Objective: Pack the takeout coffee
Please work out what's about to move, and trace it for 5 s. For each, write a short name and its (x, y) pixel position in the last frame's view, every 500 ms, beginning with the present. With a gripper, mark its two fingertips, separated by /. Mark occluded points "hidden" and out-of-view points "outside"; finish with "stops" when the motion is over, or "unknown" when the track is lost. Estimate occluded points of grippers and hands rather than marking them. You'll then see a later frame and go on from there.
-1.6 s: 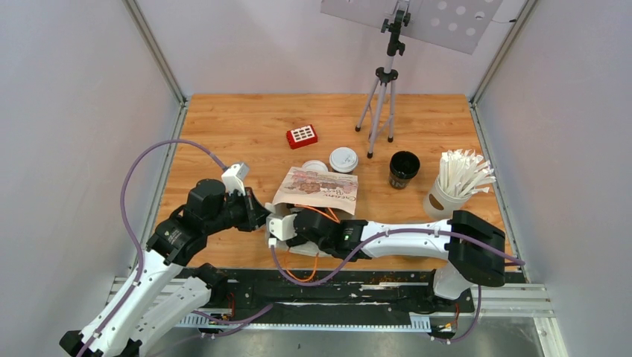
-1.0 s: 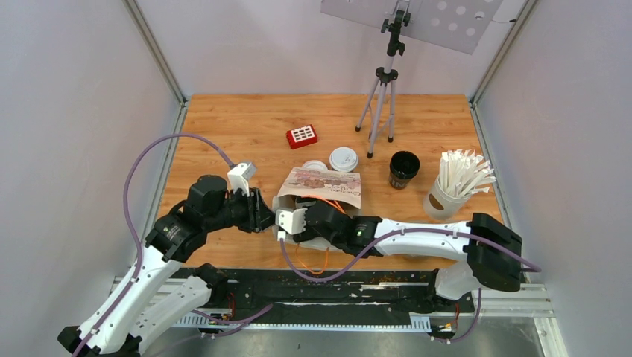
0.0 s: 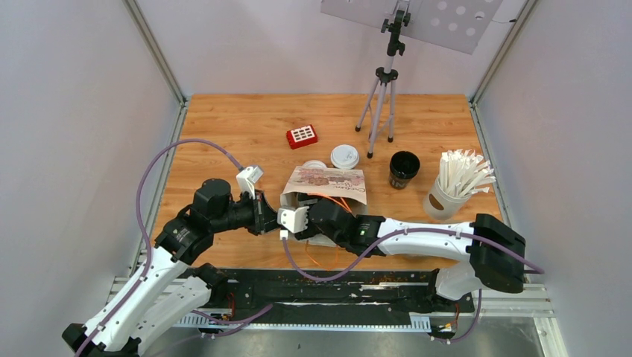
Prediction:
paper bag with orange handles: (324, 204) (325, 204) (326, 204) (326, 204) (327, 204) (328, 205) (329, 205) (331, 205) (333, 205) stops
robot's right gripper: (311, 211)/(314, 188) (310, 208)/(313, 186) (315, 210)/(318, 187) (316, 212)/(318, 188) (315, 211)/(317, 187) (314, 211)/(315, 188) (325, 214)/(326, 189) (344, 209)/(344, 185) stops

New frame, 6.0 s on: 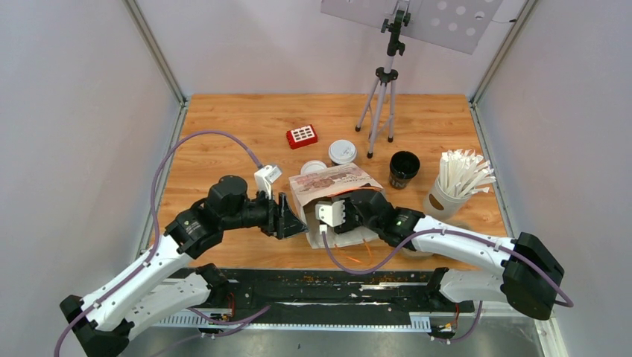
paper bag with orange handles: (337, 204) (338, 202) (340, 200) (341, 197) (343, 195) (344, 193) (345, 191) (345, 192) (346, 194) (349, 196) (352, 197)
robot's left gripper: (296, 222)/(308, 227) (298, 221)/(298, 221) (299, 222)/(299, 222) (300, 219)/(305, 222) (302, 214)/(313, 218) (309, 212)/(310, 212) stops
robot's right gripper: (346, 207)/(346, 184) (349, 206)/(350, 183) (353, 204)/(354, 180) (353, 201)/(355, 177) (355, 199)/(357, 176) (356, 197)/(359, 173) (355, 195)/(358, 172) (358, 199)/(361, 172) (362, 203)/(363, 175) (366, 210)/(367, 182) (367, 209)/(369, 182)

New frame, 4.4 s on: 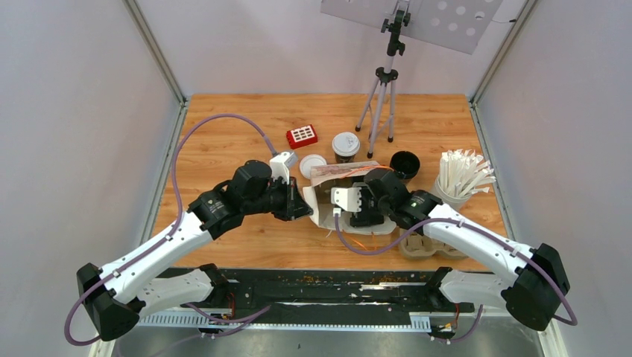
paper bag with orange handles: (349, 196) (352, 197) (353, 197) (353, 197) (353, 196) (352, 199) (351, 205) (336, 212) (321, 216) (315, 213) (304, 210)
robot's left gripper: (312, 211)/(312, 211) (313, 212)/(313, 212) (315, 212)/(315, 212) (316, 212)/(316, 212) (317, 212)/(317, 212) (315, 212)/(315, 212) (308, 208)/(308, 208) (290, 211)/(290, 211) (279, 218)/(279, 218) (275, 214)/(275, 214) (265, 210)/(265, 210)
robot's right gripper: (366, 209)/(367, 181) (367, 210)/(369, 182) (364, 207)/(365, 188) (363, 206)/(364, 194) (363, 201)/(365, 189) (365, 209)/(367, 188) (358, 223)/(359, 202) (344, 236)/(341, 215) (338, 243)/(334, 223) (330, 234)/(327, 210) (321, 221)/(323, 195)

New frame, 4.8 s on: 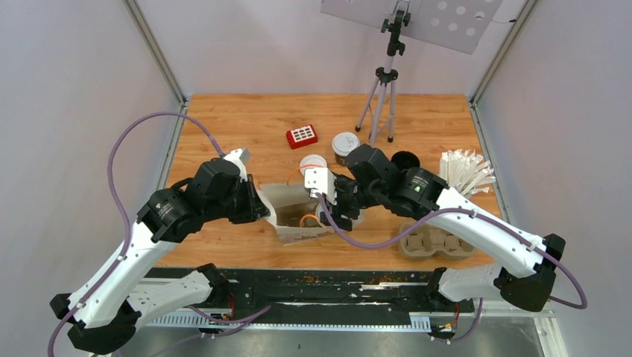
paper bag with orange handles: (308, 211) (294, 208) (293, 204) (292, 201) stops
white-lidded takeout cup: hidden (318, 208) (313, 203) (307, 199) (301, 194) stops
robot's left gripper: (268, 212)/(268, 212) (258, 212)/(258, 212) (254, 213)/(254, 213) (253, 208)/(253, 208) (244, 195)/(256, 195) (232, 192)/(254, 192) (228, 192)/(251, 193) stops
robot's right gripper: (323, 223)/(323, 198) (317, 216)/(322, 191) (318, 198)/(328, 175) (330, 162)/(352, 141) (354, 130)/(387, 117) (344, 138)/(371, 126) (340, 139)/(365, 129) (337, 140)/(362, 129) (335, 145)/(358, 133) stops

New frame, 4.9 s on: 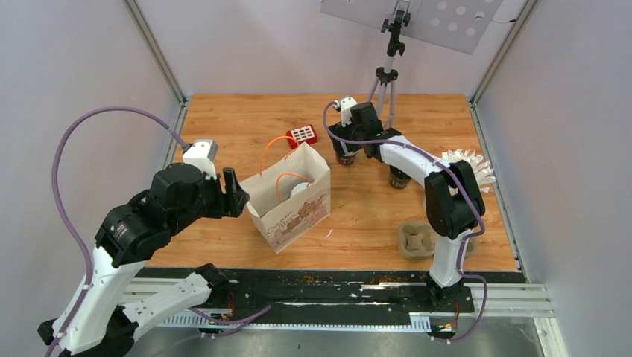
paper bag with orange handles: (290, 198) (290, 198) (290, 198) (290, 198) (290, 198) (290, 198) (291, 198) (292, 197) (295, 195) (306, 196) (316, 205)
dark coffee cup with white lid: (346, 148) (346, 148) (346, 148) (346, 148) (346, 149) (346, 151) (348, 151) (357, 146) (366, 141) (365, 140) (341, 165)
white-lidded takeout cup: (301, 194) (301, 194) (301, 194) (301, 194) (301, 194) (301, 194) (301, 194) (303, 193) (306, 192) (316, 193) (328, 200)
robot's left gripper: (225, 194)/(249, 195) (220, 204)/(243, 204) (221, 206)/(244, 207) (221, 206)/(244, 207) (222, 206)/(245, 206) (229, 213)/(251, 213) (234, 209)/(253, 206) (243, 207)/(255, 204) (264, 200)/(264, 200) (283, 198)/(283, 198) (290, 202)/(290, 202)
robot's right gripper: (336, 147)/(356, 136) (336, 148)/(357, 136) (335, 147)/(358, 136) (336, 147)/(356, 136) (336, 147)/(356, 136) (337, 147)/(355, 137) (340, 150)/(359, 140) (346, 154)/(366, 144) (364, 135)/(387, 123) (365, 146)/(385, 127) (339, 174)/(353, 151)

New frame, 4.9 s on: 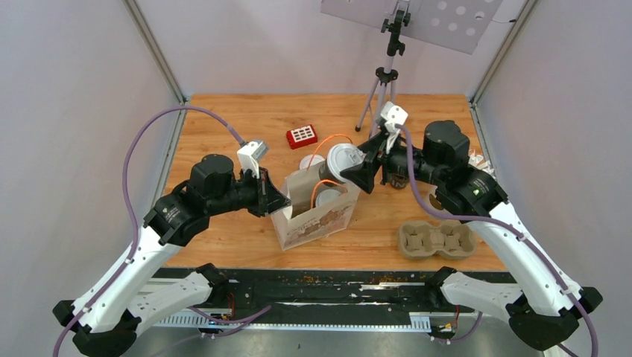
paper bag with orange handles: (316, 205) (320, 203) (323, 200) (326, 199) (327, 200) (328, 200) (327, 199) (325, 198) (327, 203) (331, 208) (332, 209)
dark coffee cup with white lid: (342, 164) (332, 178) (323, 193) (319, 201) (318, 204) (317, 206) (317, 203) (316, 198) (316, 201) (319, 208) (318, 209)
robot's left gripper: (290, 201)/(290, 201) (288, 191)/(288, 191) (276, 194)/(288, 197) (277, 193)/(290, 195) (274, 187)/(287, 188) (288, 186)/(289, 186) (293, 191)/(293, 191) (296, 193)/(296, 193) (281, 192)/(291, 197) (284, 208)/(296, 214) (285, 210)/(295, 214)
robot's right gripper: (341, 171)/(356, 148) (336, 197)/(348, 171) (322, 211)/(331, 183) (316, 218)/(322, 188) (316, 223)/(320, 193) (320, 225)/(325, 195) (317, 218)/(323, 188) (316, 213)/(320, 183) (318, 222)/(319, 193) (324, 230)/(322, 202) (320, 229)/(319, 201)

